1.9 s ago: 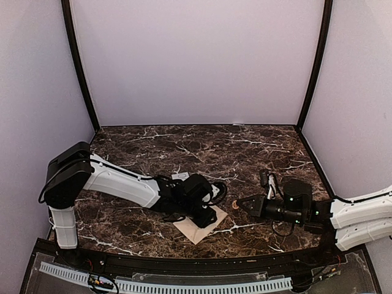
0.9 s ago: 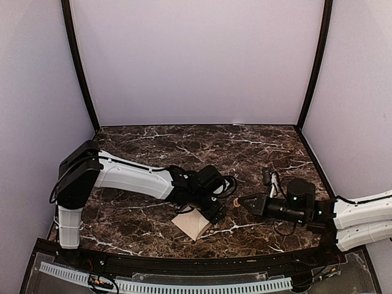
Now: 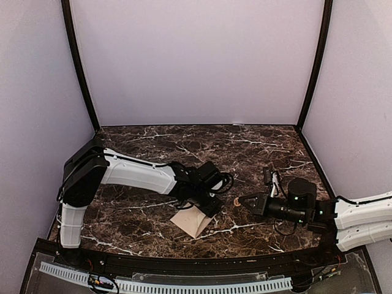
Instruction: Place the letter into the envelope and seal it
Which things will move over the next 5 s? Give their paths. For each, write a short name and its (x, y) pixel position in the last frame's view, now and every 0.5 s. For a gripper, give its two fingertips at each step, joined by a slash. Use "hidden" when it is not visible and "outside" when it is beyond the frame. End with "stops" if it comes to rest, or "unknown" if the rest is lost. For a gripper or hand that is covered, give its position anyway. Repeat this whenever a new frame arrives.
tan paper envelope: (195, 213) (196, 211) (193, 212) (192, 212) (191, 213) (193, 220) (195, 225) (195, 225) (195, 224) (196, 221) (199, 211)
round red seal sticker: (237, 202) (236, 203) (236, 203) (233, 204) (229, 204) (228, 202) stops
robot's left gripper: (206, 201)/(218, 210) (208, 200)/(221, 209) (201, 200)/(217, 212) (193, 203)/(206, 212) (189, 207)/(197, 214) (199, 226)/(204, 239) (187, 213)/(202, 235) (179, 222)/(195, 244) (177, 223)/(191, 247) (170, 214)/(185, 238) (158, 199)/(177, 217)
robot's right gripper: (240, 198)/(240, 199) (239, 200)/(239, 200) (238, 201)/(238, 201) (236, 201)/(236, 201) (231, 202)/(231, 202) (230, 197)/(230, 197) stops

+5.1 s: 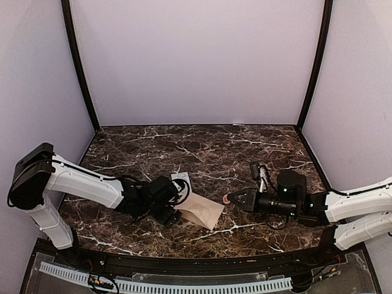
tan paper envelope: (199, 210) (207, 206) (207, 206) (208, 206) (208, 206) (209, 204) (209, 204) (209, 204) (209, 204) (207, 204) (206, 203)
round red seal sticker: (227, 199) (225, 198) (222, 196) (221, 195) (220, 196) (214, 199) (209, 201) (207, 202) stops
robot's left gripper: (159, 198)/(177, 216) (164, 191)/(185, 204) (176, 206)/(192, 213) (191, 205)/(199, 208) (197, 207)/(202, 209) (198, 209)/(203, 211) (198, 207)/(201, 210) (197, 207)/(201, 210) (197, 207)/(200, 209) (196, 207)/(200, 209) (194, 204)/(199, 208)
robot's right gripper: (229, 196)/(229, 196) (228, 195)/(228, 195) (224, 193)/(225, 193) (223, 192)/(223, 192) (222, 193)/(222, 193) (217, 197)/(217, 197) (210, 200)/(210, 200) stops

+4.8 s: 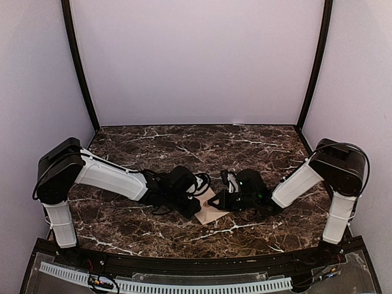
robot's left gripper: (195, 206)/(199, 209) (196, 202)/(201, 205) (201, 200)/(204, 201) (202, 201)/(203, 202) (202, 202)/(202, 202) (202, 201)/(202, 202) (202, 201)/(202, 202) (201, 201)/(203, 202) (200, 215)/(201, 216) stops
robot's right gripper: (209, 202)/(209, 202) (209, 202)/(209, 202) (208, 202)/(208, 202) (207, 202)/(207, 202) (206, 200)/(209, 200) (209, 198)/(210, 198) (206, 201)/(207, 201) (206, 201)/(206, 201) (206, 201)/(206, 201) (206, 201)/(206, 201) (201, 199)/(202, 199)

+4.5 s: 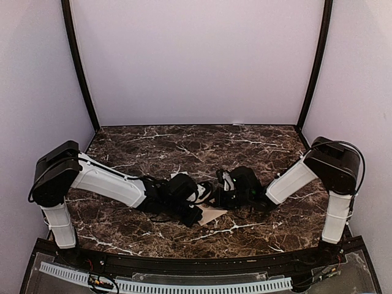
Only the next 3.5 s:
robot's left gripper: (200, 218)/(201, 219) (200, 217)/(200, 218) (200, 218)/(200, 218) (197, 213)/(203, 217) (172, 172)/(191, 179) (104, 159)/(122, 153) (83, 160)/(103, 156) (84, 158)/(104, 155)
robot's right gripper: (206, 201)/(206, 201) (201, 199)/(201, 199) (203, 204)/(203, 204) (203, 201)/(204, 201) (215, 170)/(232, 174) (271, 161)/(289, 168) (299, 157)/(319, 163) (302, 155)/(323, 160)

